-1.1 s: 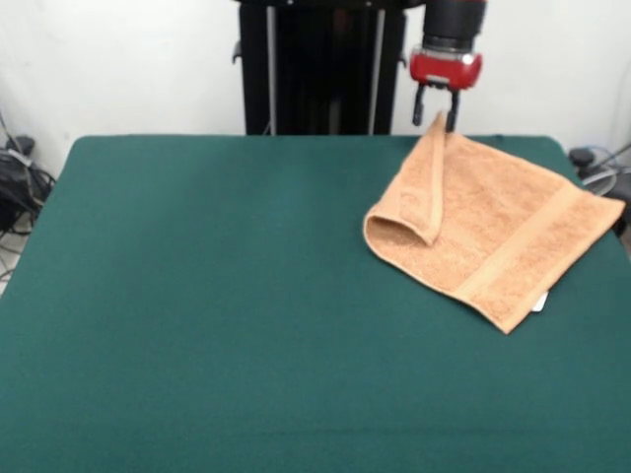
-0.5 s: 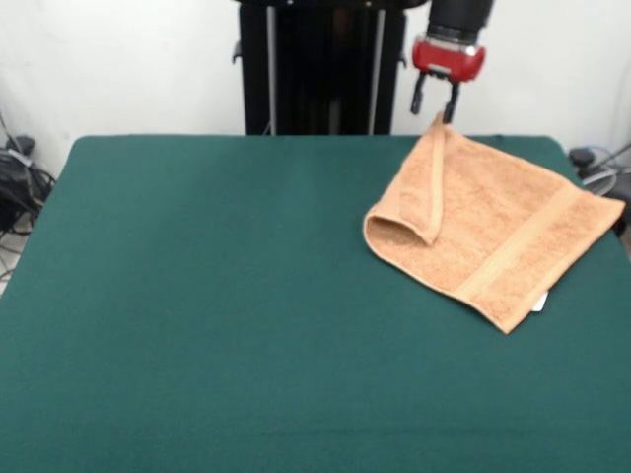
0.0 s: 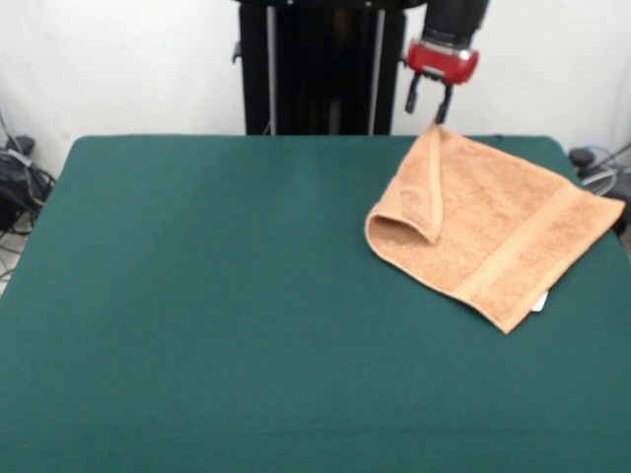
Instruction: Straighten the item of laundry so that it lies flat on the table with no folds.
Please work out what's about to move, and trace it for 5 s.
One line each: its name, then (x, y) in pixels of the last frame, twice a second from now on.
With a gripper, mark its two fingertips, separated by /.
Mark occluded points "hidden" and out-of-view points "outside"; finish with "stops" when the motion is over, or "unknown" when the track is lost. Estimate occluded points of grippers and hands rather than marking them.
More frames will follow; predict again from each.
gripper: (436, 119)/(413, 111) (431, 126)/(408, 118) (427, 137)/(404, 130) (417, 137)/(394, 130) (402, 135)/(379, 127) (393, 131)/(371, 123) (386, 127)/(363, 119) (371, 126)/(349, 118) (359, 129)/(338, 121) (362, 129)/(340, 121) (372, 129)/(349, 121)

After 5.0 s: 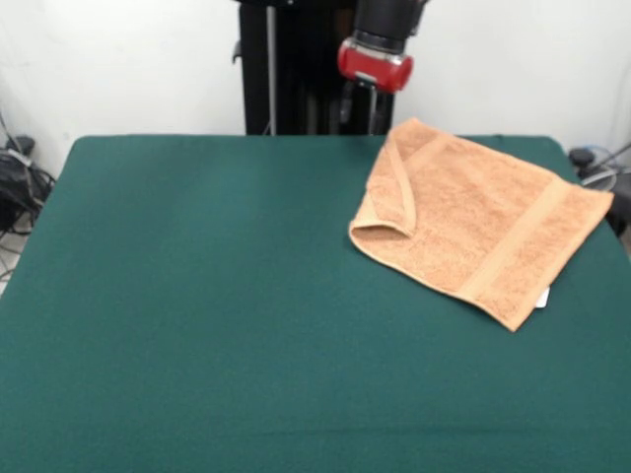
gripper: (371, 129)/(348, 120) (380, 134)/(356, 125) (384, 148)/(360, 139) (396, 160)/(372, 151) (406, 161)/(382, 152) (411, 162)/(386, 154) (410, 162)/(386, 154) (407, 162)/(383, 154) (395, 159)/(372, 151) (394, 158)/(370, 150) (390, 157)/(367, 149)

